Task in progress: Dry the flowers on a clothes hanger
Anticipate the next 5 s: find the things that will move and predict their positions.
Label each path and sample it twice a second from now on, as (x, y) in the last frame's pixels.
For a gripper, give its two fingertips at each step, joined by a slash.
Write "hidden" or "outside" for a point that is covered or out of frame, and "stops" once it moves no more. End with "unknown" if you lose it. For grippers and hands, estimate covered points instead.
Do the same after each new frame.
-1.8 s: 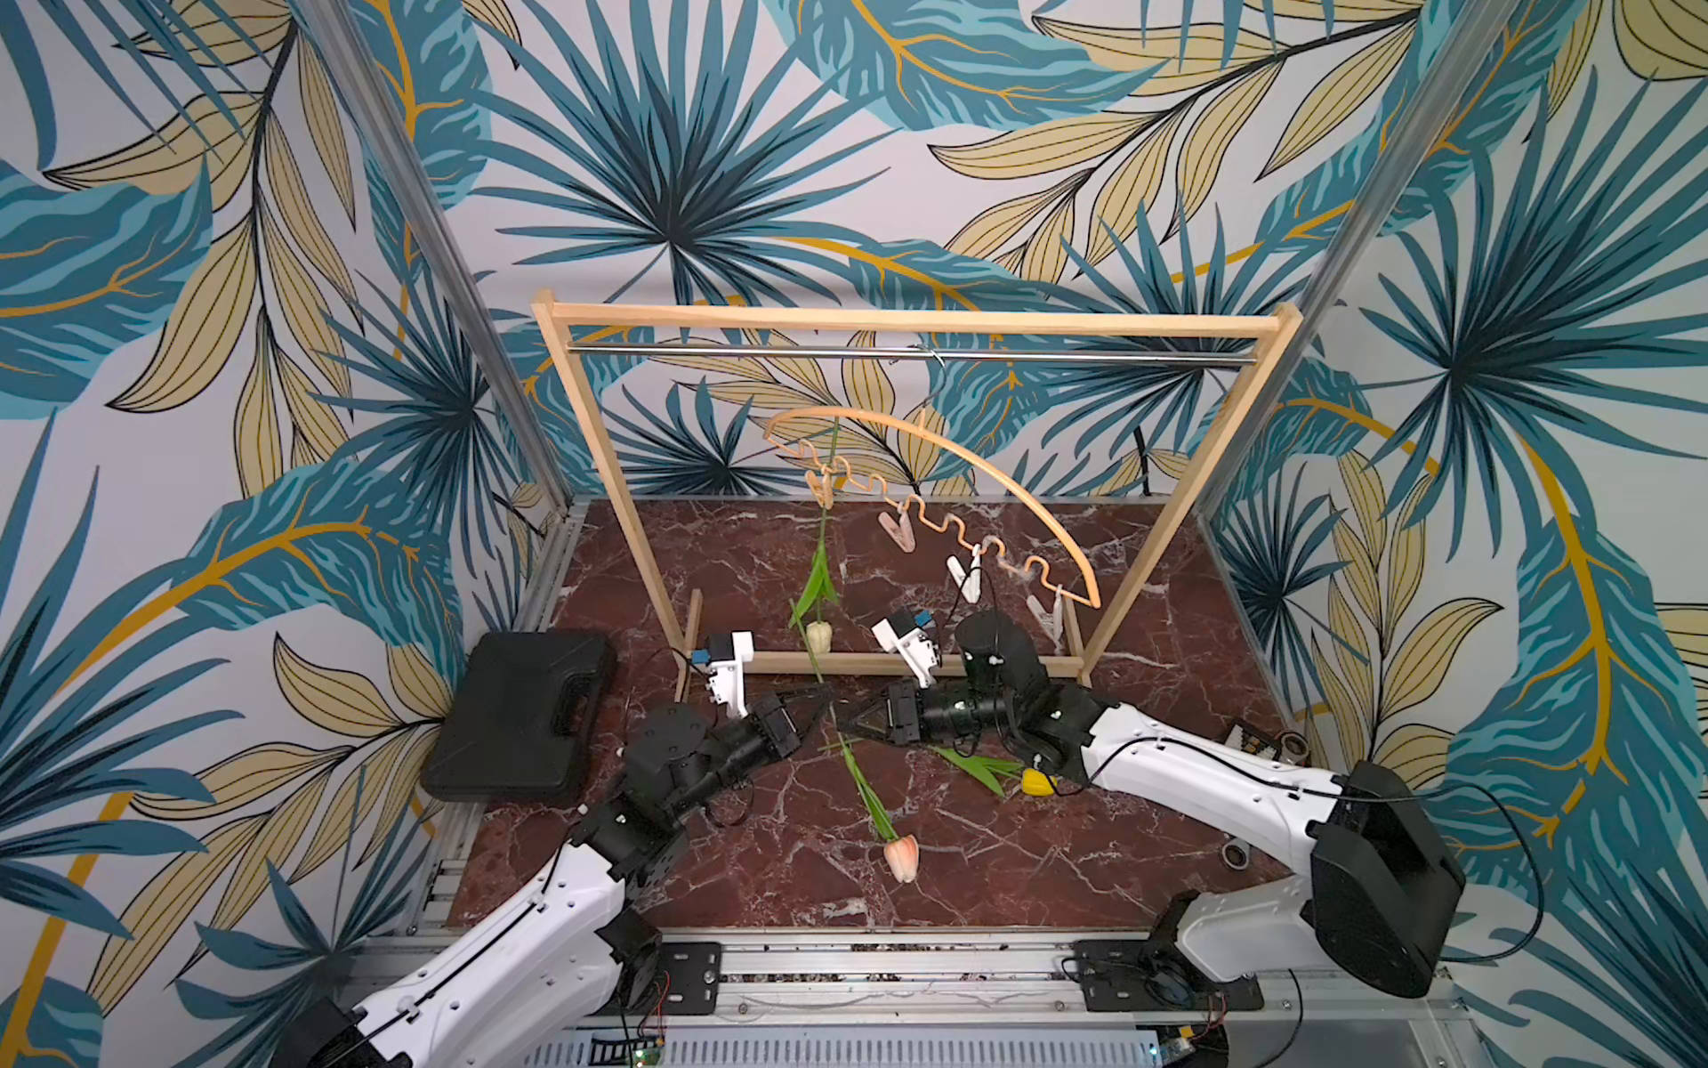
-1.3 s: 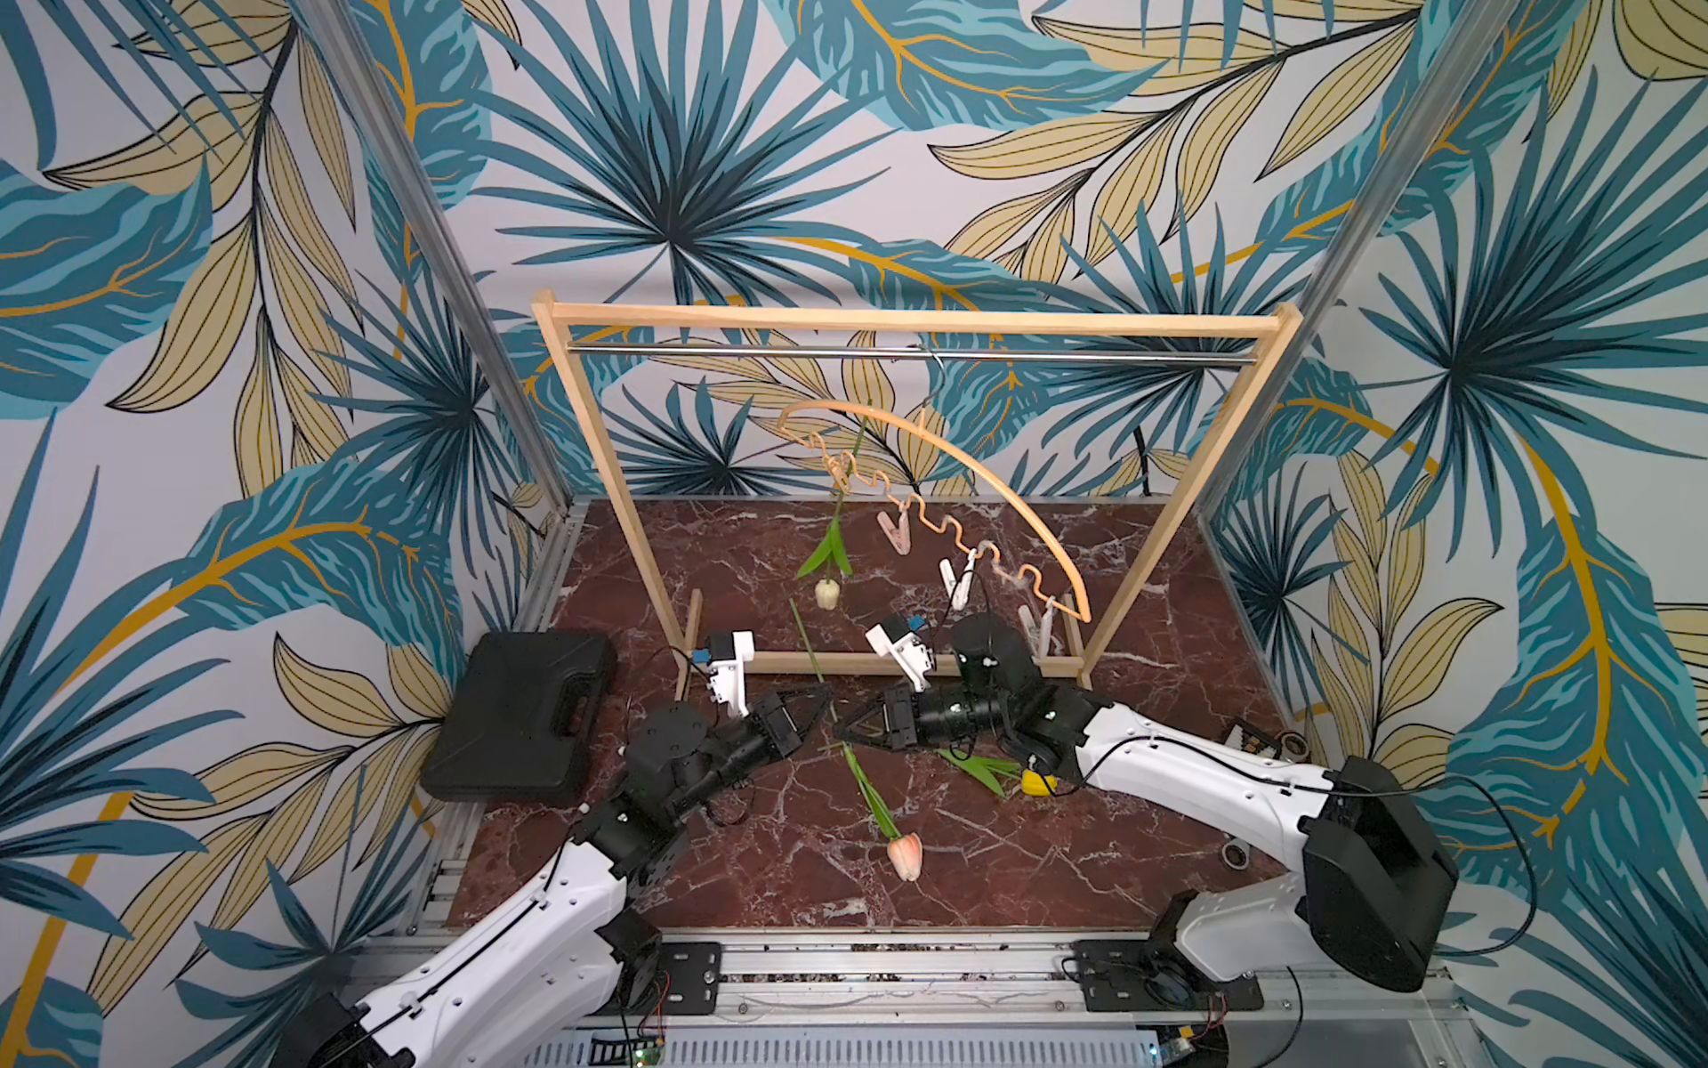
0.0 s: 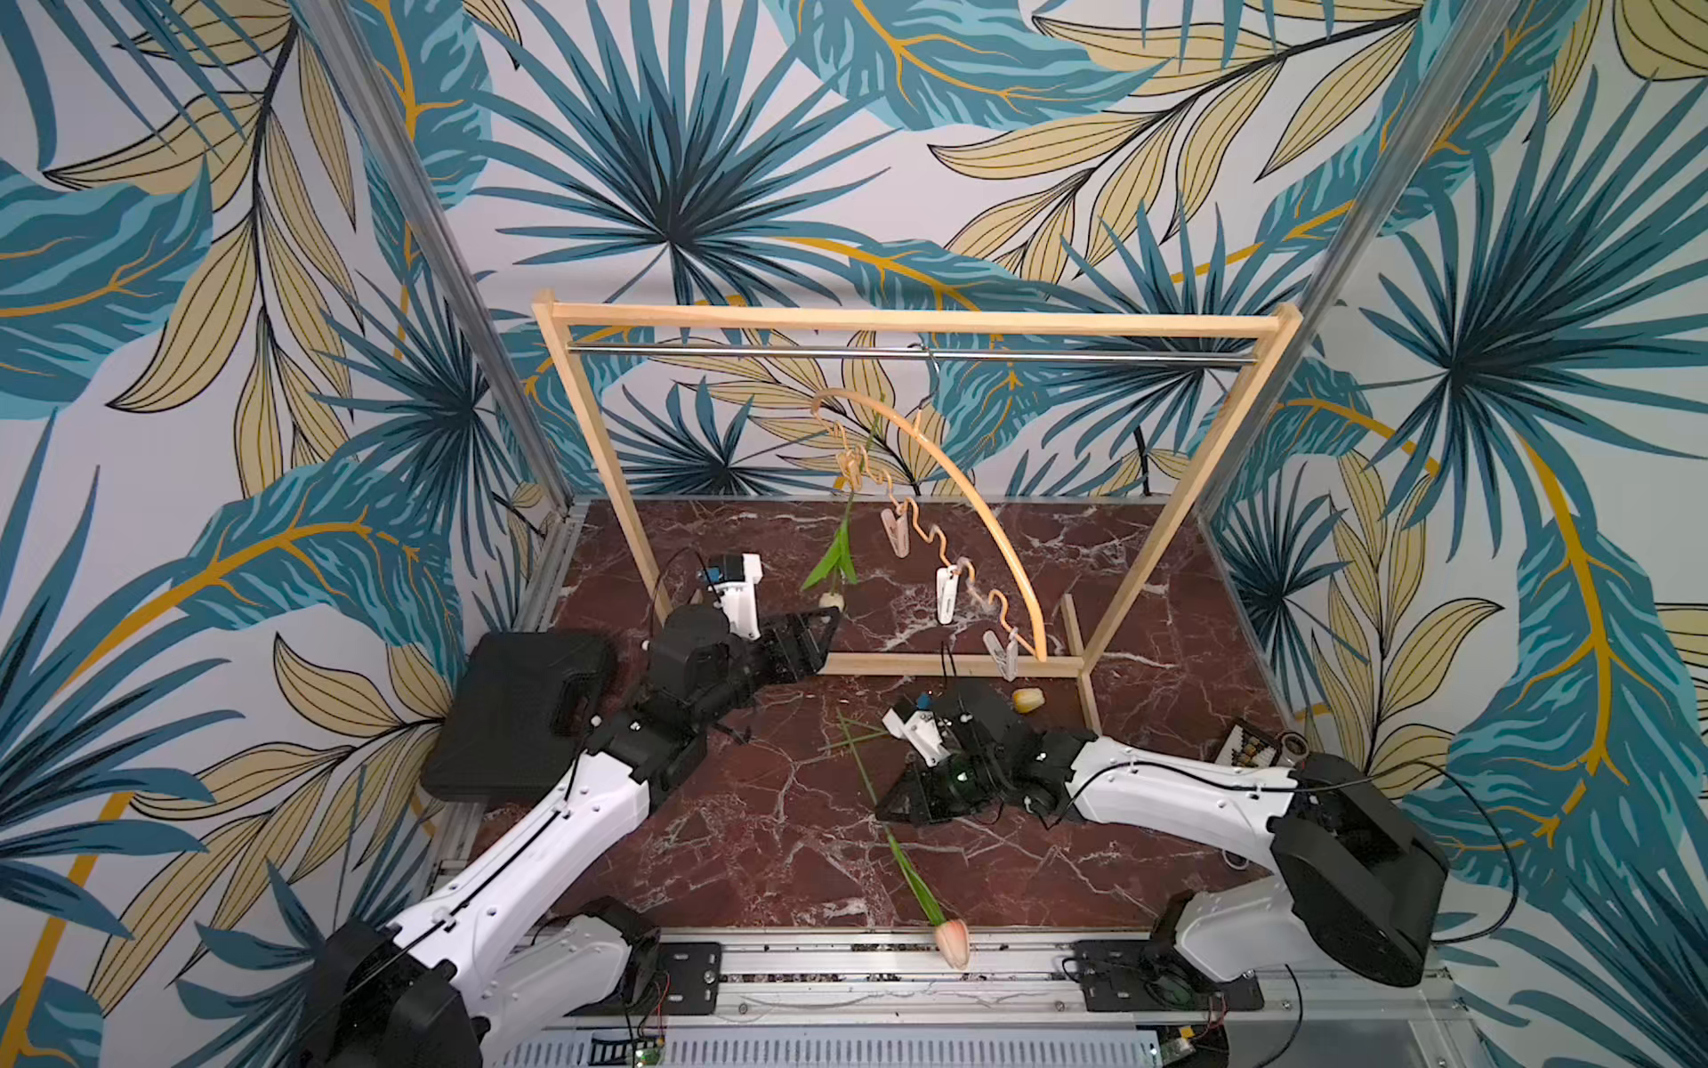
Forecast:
pink tulip: (915, 873) (950, 847) (982, 782) (982, 764) (982, 765) (980, 753) (959, 710) (924, 666) (912, 654) stops
robot's left gripper: (800, 619)/(838, 612) (854, 567)/(891, 573) (877, 524)/(910, 536) (888, 520)/(909, 528) (898, 513)/(919, 521) (905, 514)/(916, 517) stops
robot's right gripper: (878, 813)/(879, 813) (937, 775)/(937, 775) (972, 689)/(972, 689) (968, 676)/(969, 677) (967, 680)/(967, 680) (977, 669)/(978, 669) (953, 631)/(954, 631) (918, 578)/(918, 578) (909, 567)/(909, 567) stops

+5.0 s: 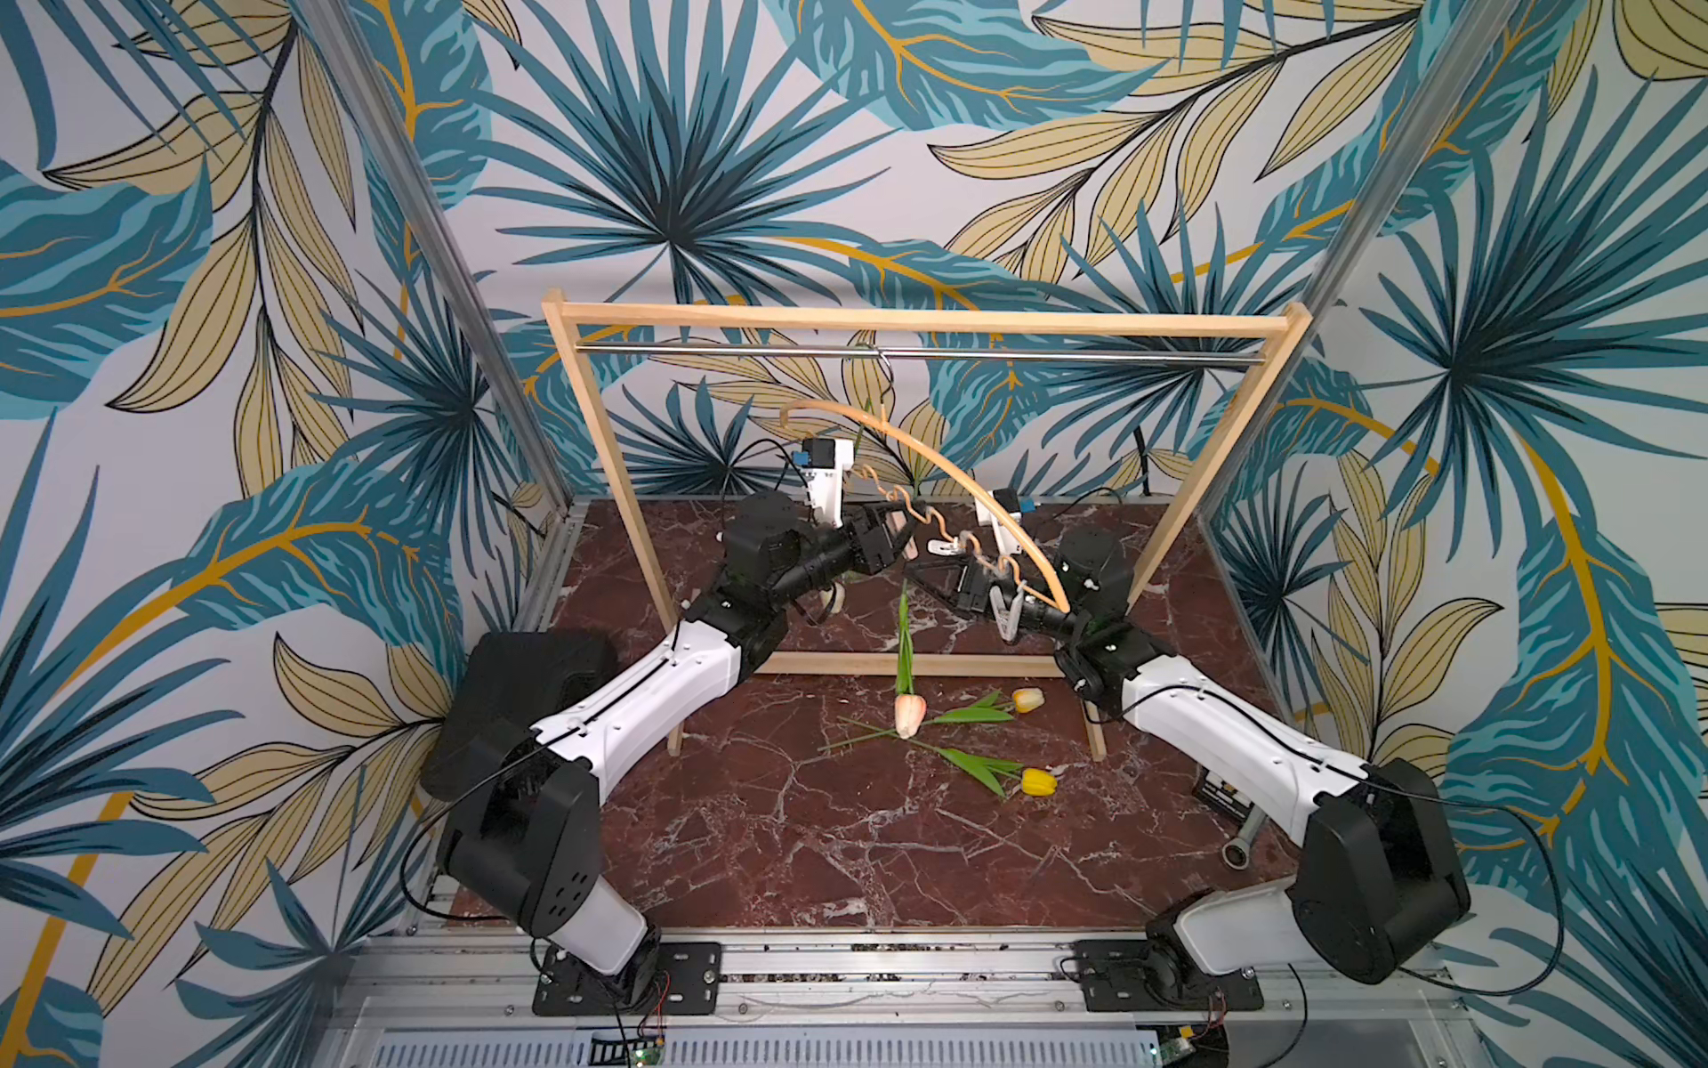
pink tulip: (905, 651) (875, 571) (865, 590) (866, 579) (843, 604) (865, 577) (866, 580) (865, 585) (858, 593) stops
bright yellow tulip: (982, 766) (982, 766) (982, 766) (982, 766) (982, 766) (979, 768) (961, 775) (950, 780) (950, 780) (955, 786) (963, 796)
orange clothes hanger with clips: (923, 502) (913, 514) (904, 515) (904, 512) (894, 517) (902, 515) (900, 515) (898, 516) (894, 517) (887, 520) (881, 523)
robot's left gripper: (905, 507)/(925, 508) (873, 525)/(910, 525) (842, 545)/(885, 546) (798, 586)/(849, 588) (760, 641)/(799, 630) (740, 660)/(774, 645) (729, 674)/(762, 658) (722, 676)/(755, 659) (715, 682)/(748, 665) (724, 677)/(757, 660) (732, 696)/(763, 678)
robot's right gripper: (907, 568)/(907, 568) (915, 604)/(923, 609) (967, 701)/(985, 707) (980, 742)/(1002, 747) (974, 740)/(997, 744) (954, 742)/(977, 746) (908, 752)/(929, 752) (904, 679)/(927, 680) (912, 707)/(934, 708) (921, 739)/(945, 738) (922, 762)/(944, 756)

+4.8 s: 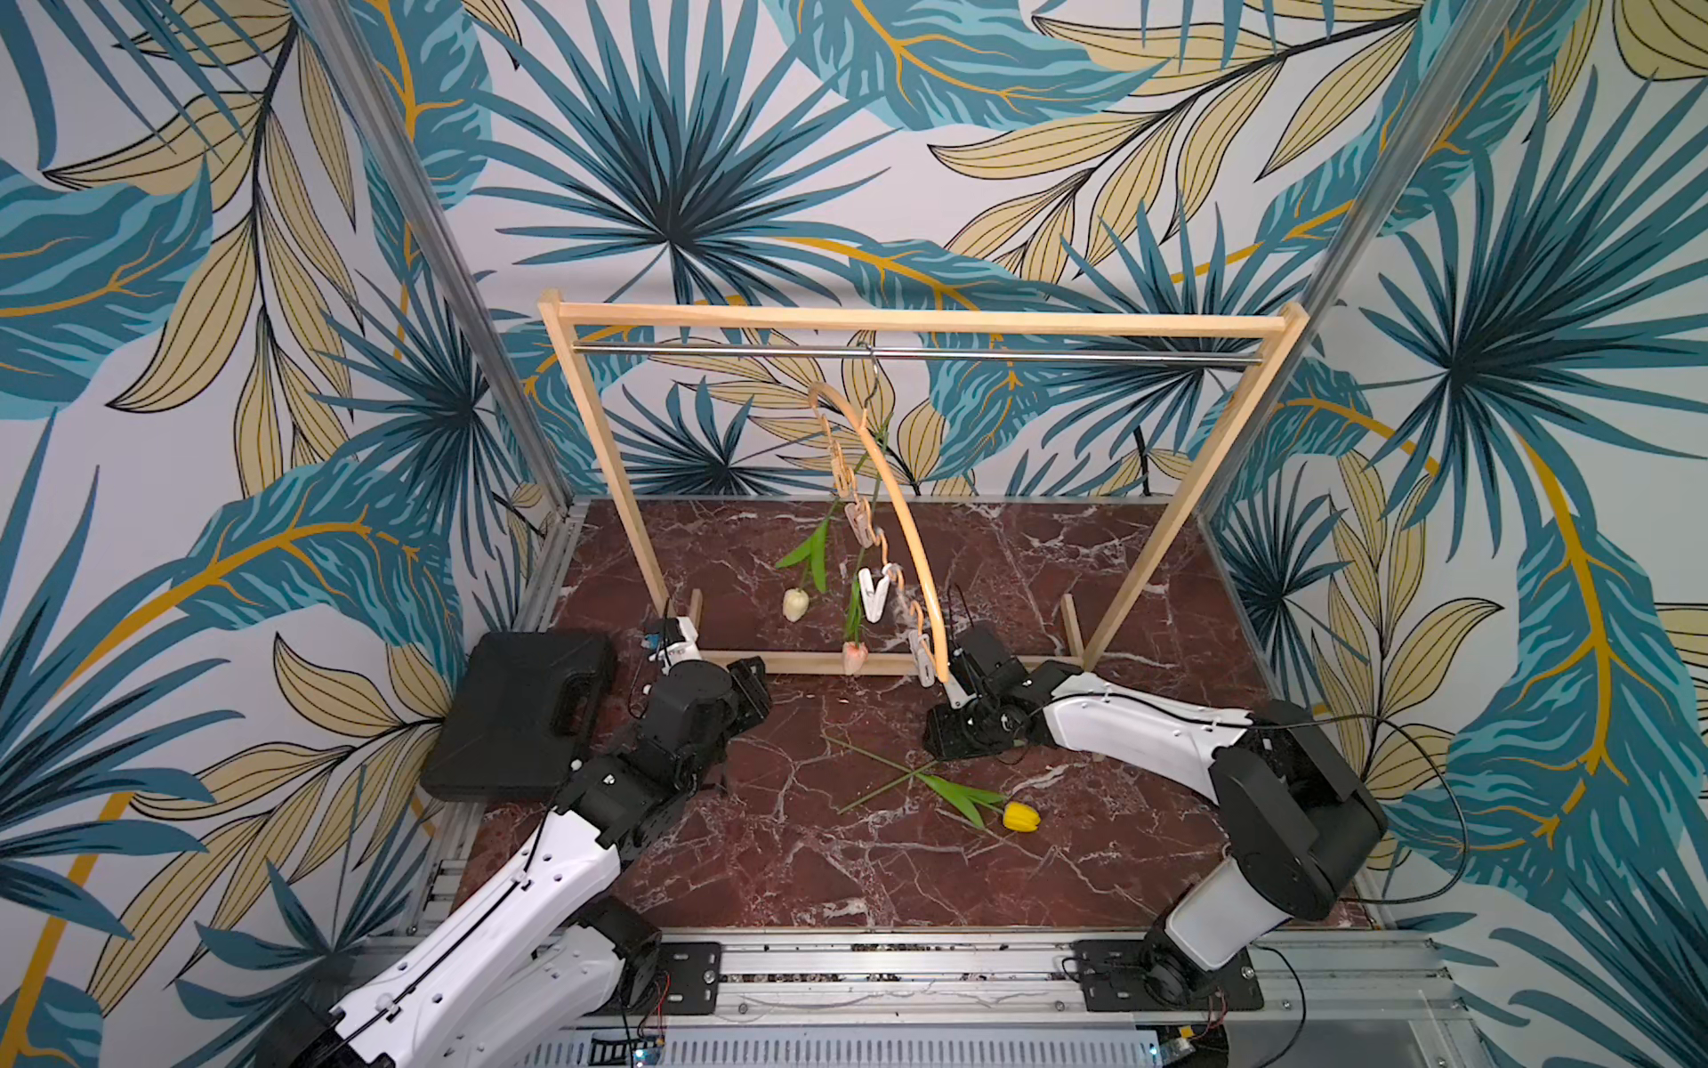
bright yellow tulip: (963, 796) (963, 796) (963, 796) (963, 796) (931, 844) (876, 849) (838, 852) (827, 852) (822, 853) (813, 856) (807, 836)
white tulip: (806, 553) (824, 548) (819, 547) (841, 534) (835, 539) (849, 537) (852, 545) (865, 549) (880, 542) stops
orange clothes hanger with clips: (881, 523) (882, 523) (875, 526) (881, 526) (870, 529) (870, 529) (864, 529) (858, 529) (855, 527) (852, 524) (841, 523)
robot's left gripper: (727, 681)/(761, 664) (734, 714)/(760, 696) (725, 721)/(752, 701) (719, 721)/(747, 700) (717, 720)/(746, 699) (714, 719)/(742, 697) (724, 736)/(748, 714) (737, 748)/(753, 732) (749, 732)/(750, 731) (746, 728)/(747, 727) (752, 706)/(753, 706)
robot's right gripper: (926, 744)/(951, 740) (915, 782)/(933, 776) (876, 756)/(900, 749) (880, 773)/(898, 764) (882, 782)/(882, 781) (805, 794)/(805, 794) (775, 774)/(775, 773) (766, 772)/(766, 772) (767, 776)/(767, 776) (786, 788)/(805, 781) (866, 782)/(889, 775)

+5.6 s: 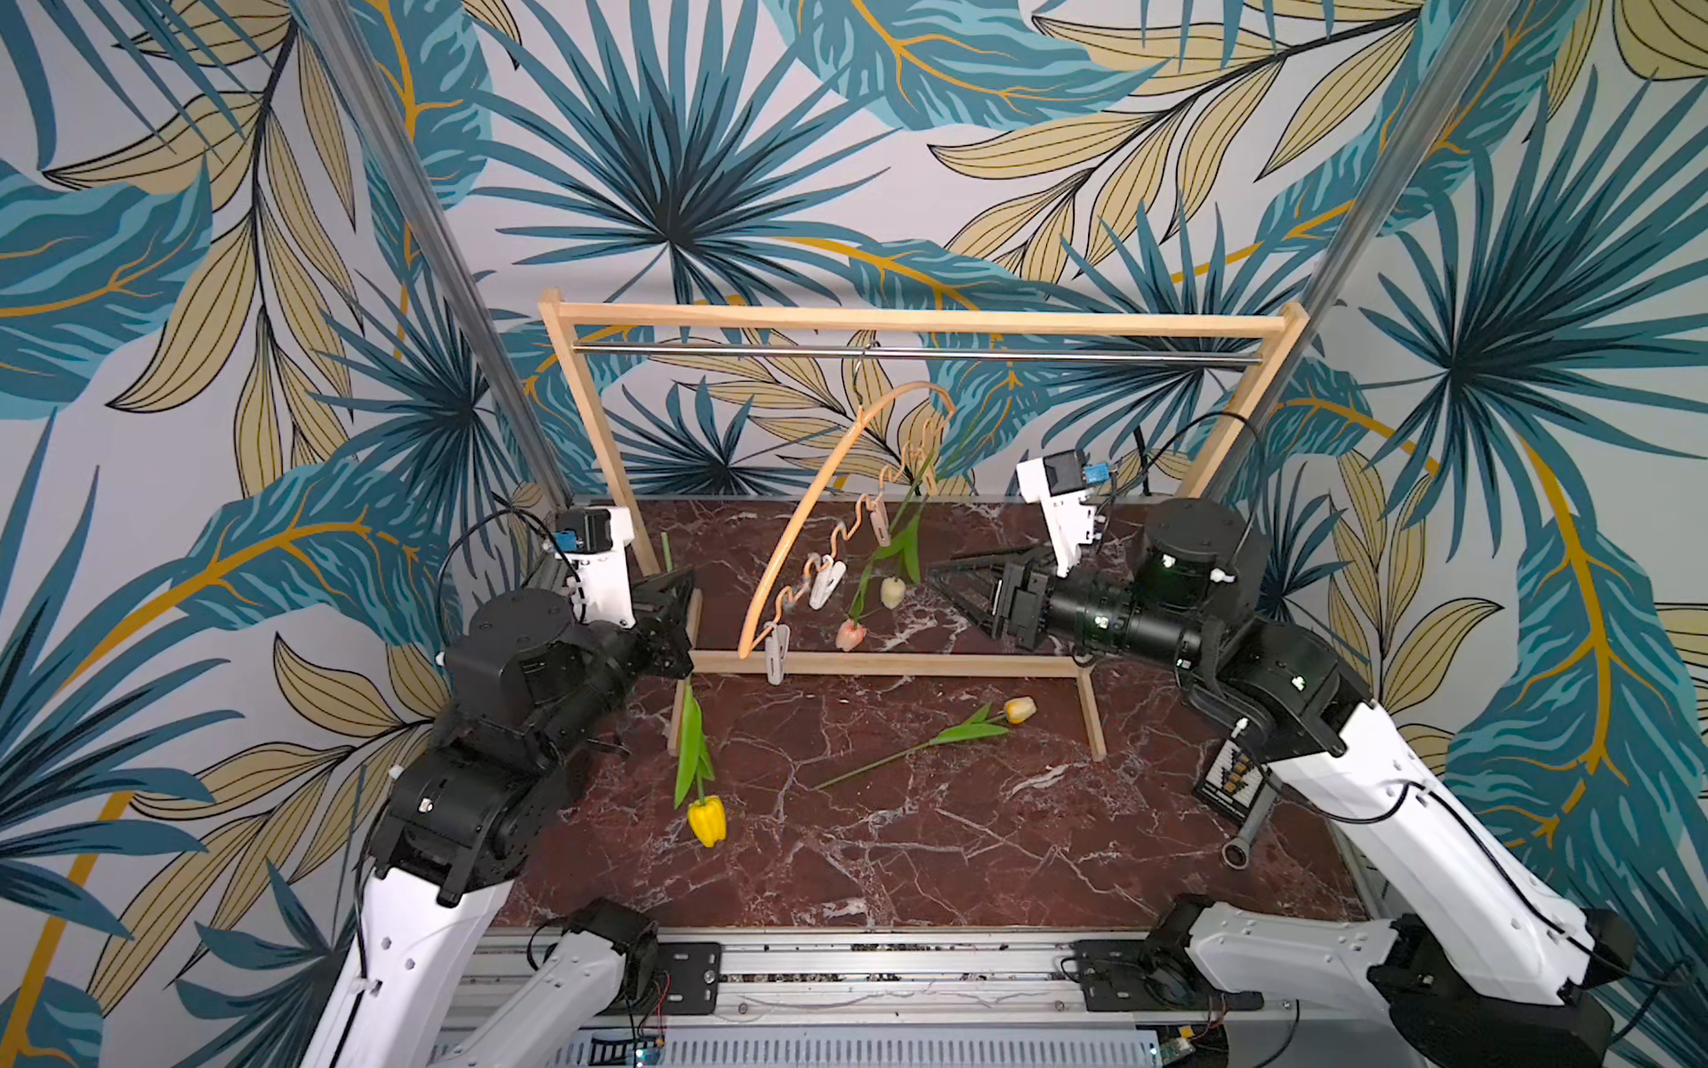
bright yellow tulip: (694, 748) (766, 627) (817, 624) (841, 635) (846, 648) (858, 649) (931, 665) (951, 700) (961, 723) (958, 724) (947, 712)
robot's left gripper: (693, 573)/(695, 573) (762, 444)/(763, 445) (823, 412)/(823, 412) (848, 434)/(848, 434) (848, 436)/(848, 436) (830, 431)/(837, 436) (633, 460)/(676, 436) (635, 540)/(671, 520) (709, 536)/(737, 524) (738, 554)/(768, 547) (725, 585)/(763, 577)
robot's right gripper: (926, 572)/(948, 561) (850, 567)/(865, 547) (843, 551)/(855, 530) (823, 537)/(829, 528) (822, 546)/(823, 544) (832, 551)/(832, 550) (928, 572)/(929, 571) (949, 614)/(950, 614) (967, 634)/(968, 634) (957, 639)/(958, 639) (947, 637)/(948, 637)

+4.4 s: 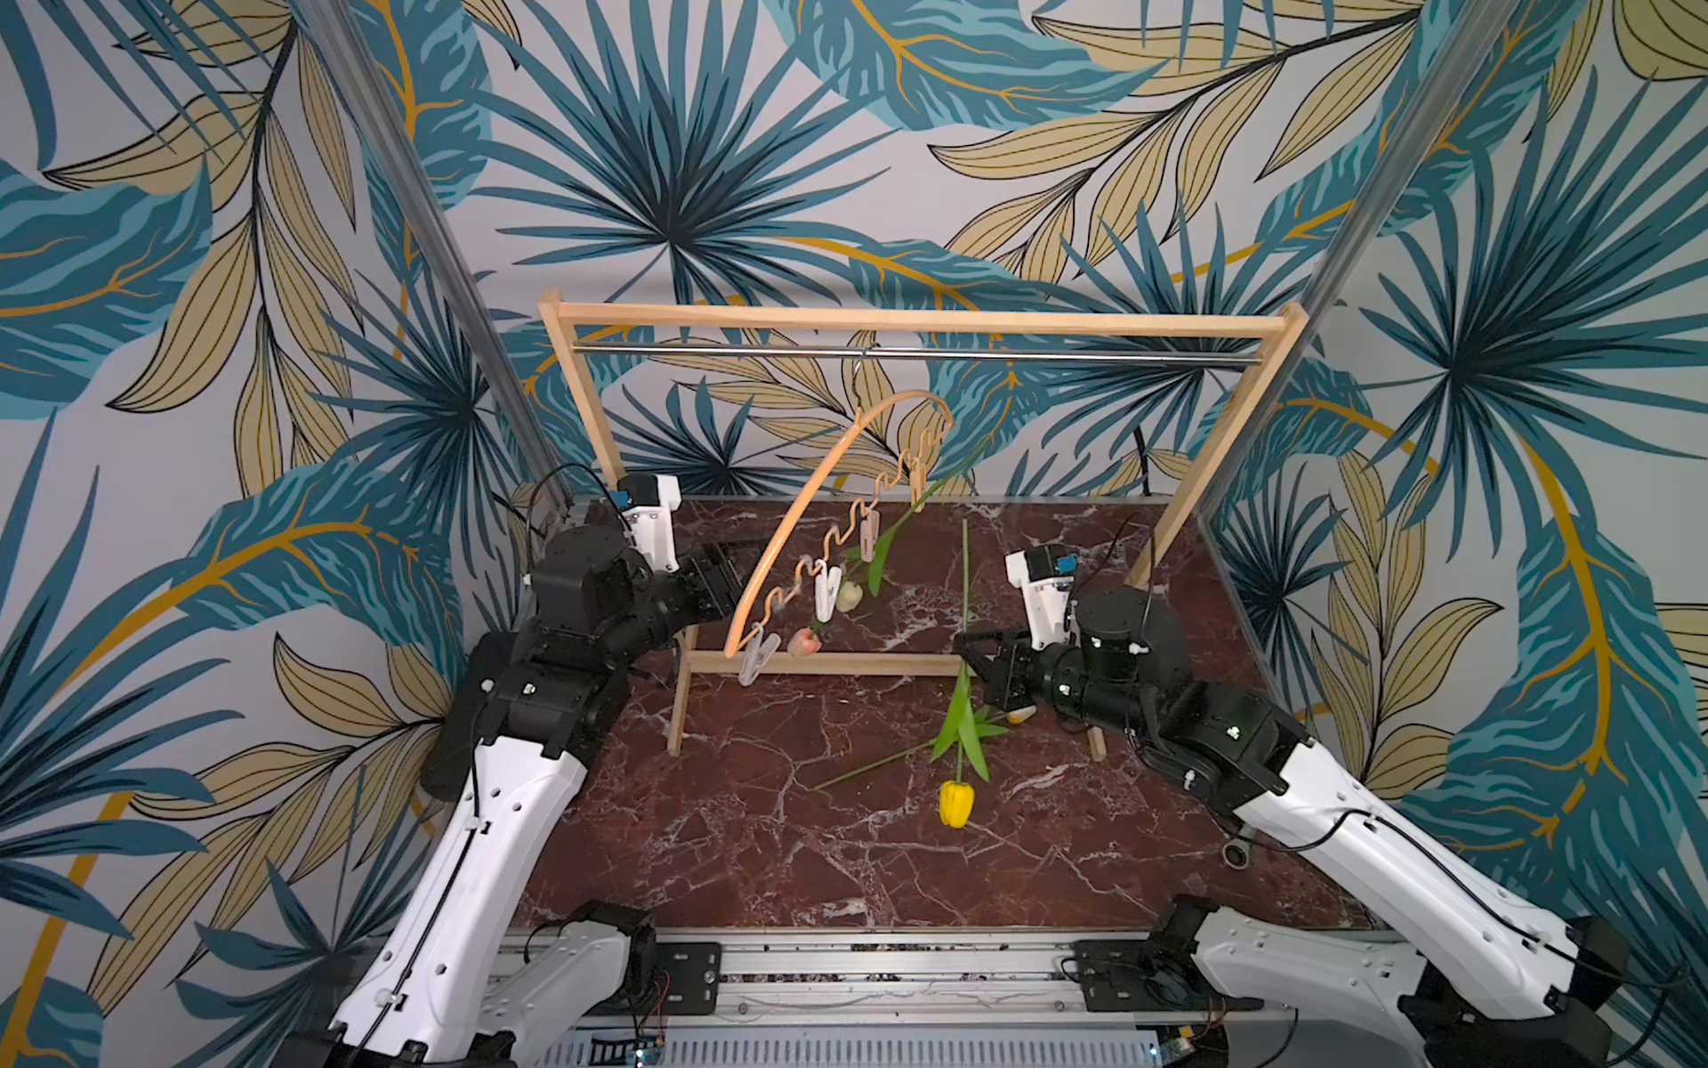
bright yellow tulip: (961, 726) (949, 715) (931, 702) (927, 714) (928, 720) (929, 721) (929, 721) (929, 721) (928, 723) stops
white tulip: (875, 550) (875, 545) (843, 547) (851, 535) (817, 548) (836, 540) (848, 543) (874, 540) (864, 542) (846, 543) (835, 545)
orange clothes hanger with clips: (830, 521) (843, 524) (851, 531) (875, 525) (885, 521) (884, 523) (864, 530) (855, 531) (859, 531) (872, 531) (878, 528)
robot's left gripper: (737, 553)/(765, 544) (721, 575)/(760, 569) (755, 594)/(786, 588) (794, 604)/(825, 602) (816, 606)/(849, 610) (830, 608)/(861, 613) (840, 582)/(872, 594) (848, 568)/(876, 582) stops
robot's right gripper: (957, 640)/(958, 639) (949, 638)/(950, 638) (923, 618)/(924, 618) (905, 627)/(906, 627) (907, 636)/(908, 636) (904, 636)/(905, 636) (904, 637)/(905, 636) (905, 636)/(906, 635) (908, 639)/(909, 638) (912, 650)/(913, 650) (921, 648)/(921, 647)

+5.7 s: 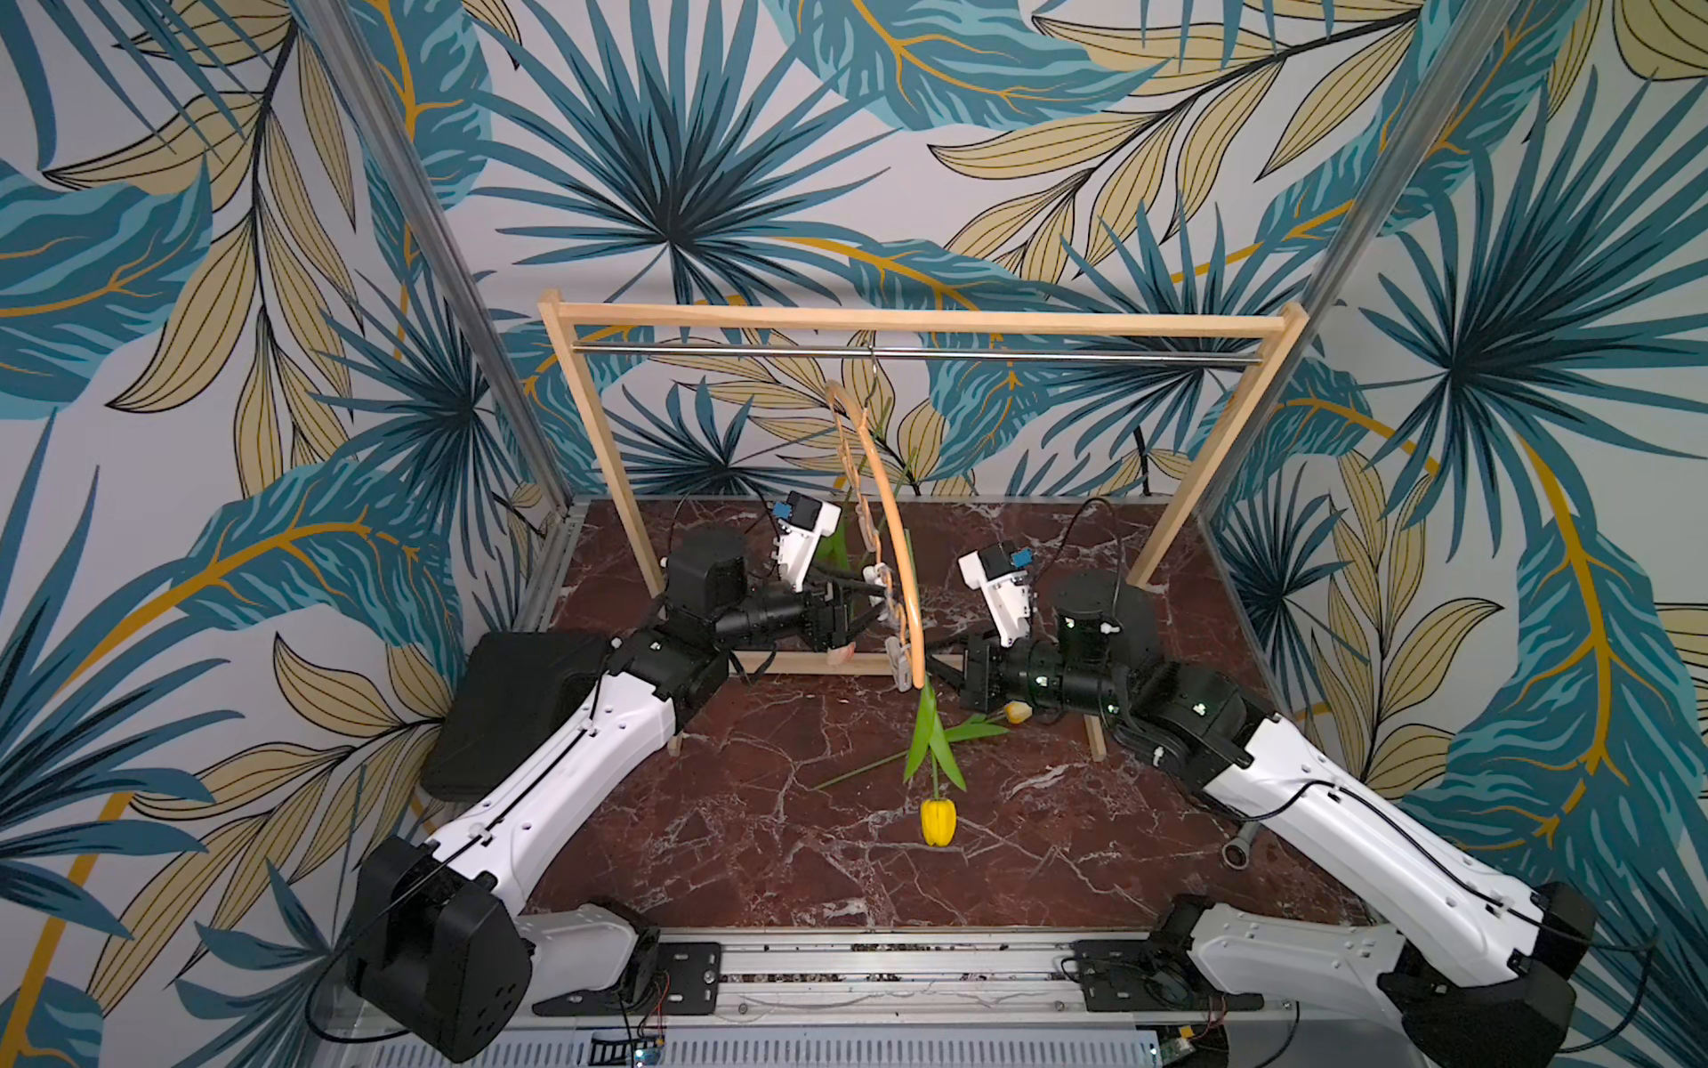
bright yellow tulip: (931, 742) (930, 740) (927, 737) (924, 733) (930, 728) (940, 713) (920, 715) stops
white tulip: (833, 547) (833, 545) (825, 545) (817, 545) (798, 544) (780, 553) stops
robot's right gripper: (915, 652)/(916, 652) (910, 650)/(911, 650) (906, 650)/(907, 650) (909, 643)/(910, 643) (930, 645)/(931, 645) (954, 636)/(955, 636) (923, 625)/(923, 625) (910, 627)/(911, 627) stops

